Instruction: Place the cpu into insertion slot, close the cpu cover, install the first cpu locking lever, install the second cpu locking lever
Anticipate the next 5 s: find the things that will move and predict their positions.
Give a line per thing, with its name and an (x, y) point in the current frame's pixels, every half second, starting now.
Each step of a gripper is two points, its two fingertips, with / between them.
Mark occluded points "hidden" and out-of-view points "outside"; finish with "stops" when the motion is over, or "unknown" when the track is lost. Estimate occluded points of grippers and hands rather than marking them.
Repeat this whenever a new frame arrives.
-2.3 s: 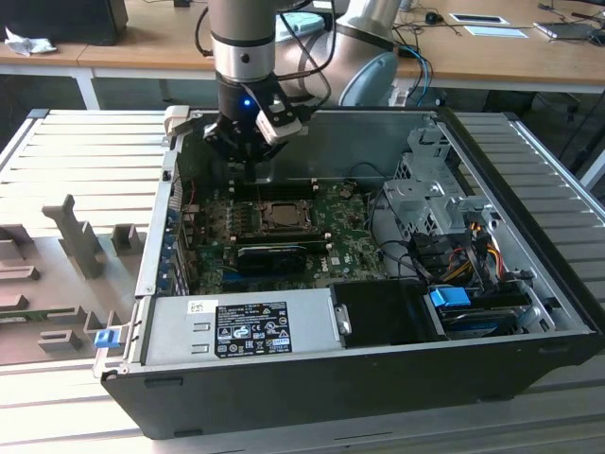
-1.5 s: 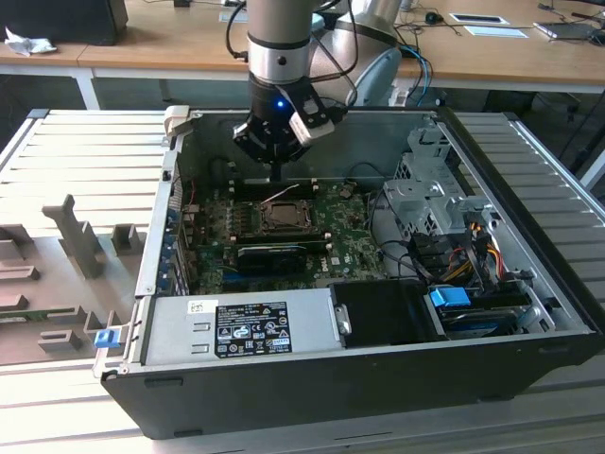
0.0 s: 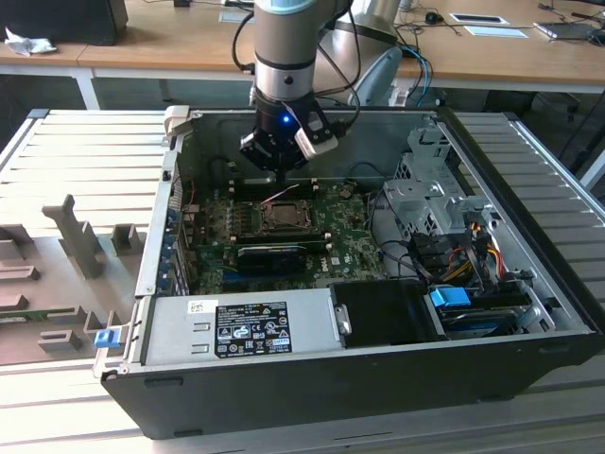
gripper: (283, 188)/(283, 188) (284, 189)/(284, 189) (286, 191)/(285, 191) (289, 192)/(289, 192) (291, 193)/(291, 193) (294, 195)/(294, 195) (295, 196)/(294, 196) stops

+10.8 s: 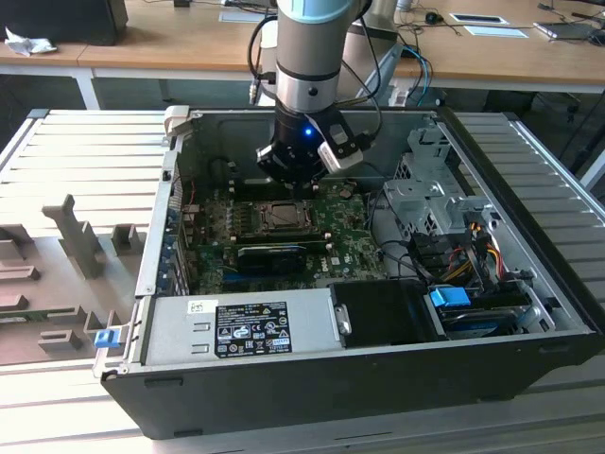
gripper: (299, 199)/(299, 199) (300, 202)/(299, 202) (300, 200)/(300, 200) (301, 206)/(301, 206) (301, 213)/(301, 213) (301, 218)/(301, 218) (300, 222)/(299, 222) (289, 222)/(289, 222) (281, 225)/(281, 225) (275, 229)/(275, 229) (273, 233)/(272, 233)

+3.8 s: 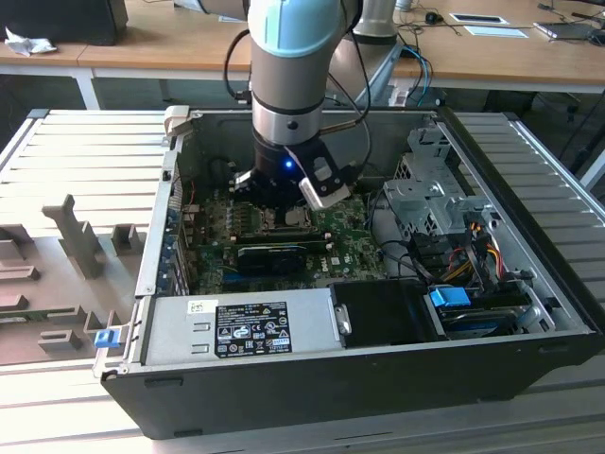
gripper: (284, 222)/(283, 222) (278, 227)/(278, 227) (273, 233)/(273, 233) (271, 233)/(270, 233) (270, 233)/(269, 233) (266, 235)/(266, 235) (265, 234)/(265, 235) (265, 235)/(265, 235) stops

